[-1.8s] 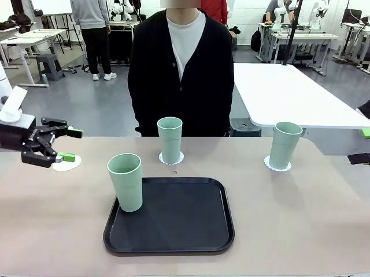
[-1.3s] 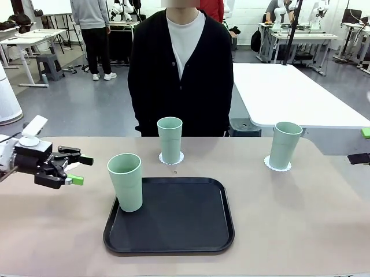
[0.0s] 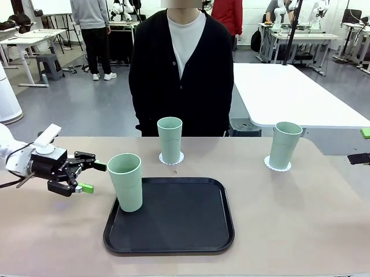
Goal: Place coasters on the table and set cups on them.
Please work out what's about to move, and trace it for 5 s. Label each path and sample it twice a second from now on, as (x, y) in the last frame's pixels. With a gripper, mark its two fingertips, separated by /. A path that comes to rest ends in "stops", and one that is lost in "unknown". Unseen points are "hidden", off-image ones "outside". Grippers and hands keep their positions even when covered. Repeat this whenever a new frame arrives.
light green plastic cup: (126, 182) (126, 182) (126, 182) (126, 182) (128, 182) (130, 182) (132, 181) (133, 179) (120, 153) (92, 99) (85, 102)
robot's left gripper: (93, 190)/(107, 169) (99, 190)/(110, 170) (106, 193)/(117, 172) (113, 196)/(125, 175) (119, 198)/(132, 177) (124, 198)/(136, 178) (131, 199)/(142, 178) (141, 191)/(144, 186) (125, 171)/(133, 154) (97, 116)/(105, 103) (96, 118)/(104, 105)

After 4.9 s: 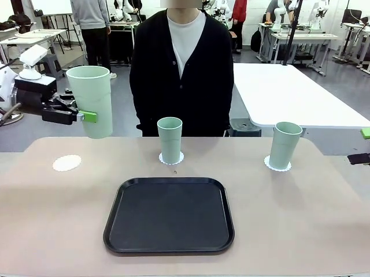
light green plastic cup: (91, 100) (59, 107) (45, 106) (48, 105) (48, 106) (51, 123) (49, 132) (50, 142) (54, 145) (56, 144) (57, 144)
robot's left gripper: (97, 118)/(105, 104) (62, 123)/(65, 111) (52, 118)/(55, 108) (55, 117)/(58, 107) (56, 118)/(58, 108) (62, 141)/(66, 129) (50, 142)/(55, 130) (56, 154)/(61, 143) (58, 157)/(63, 146) (61, 156)/(65, 144) (63, 154)/(67, 143)

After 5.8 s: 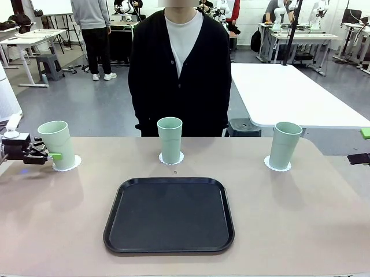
robot's left gripper: (62, 156)/(66, 143) (61, 158)/(65, 145) (57, 163)/(63, 150) (47, 163)/(55, 149) (23, 150)/(33, 135) (1, 117)/(13, 99) (11, 121)/(15, 110) (33, 125)/(29, 116) (32, 123)/(30, 115) (19, 95)/outside outside

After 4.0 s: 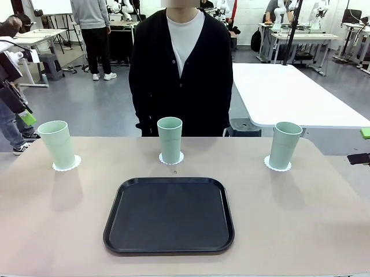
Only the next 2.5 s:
robot's left gripper: (32, 123)/(30, 115) (19, 95)/outside outside outside outside outside

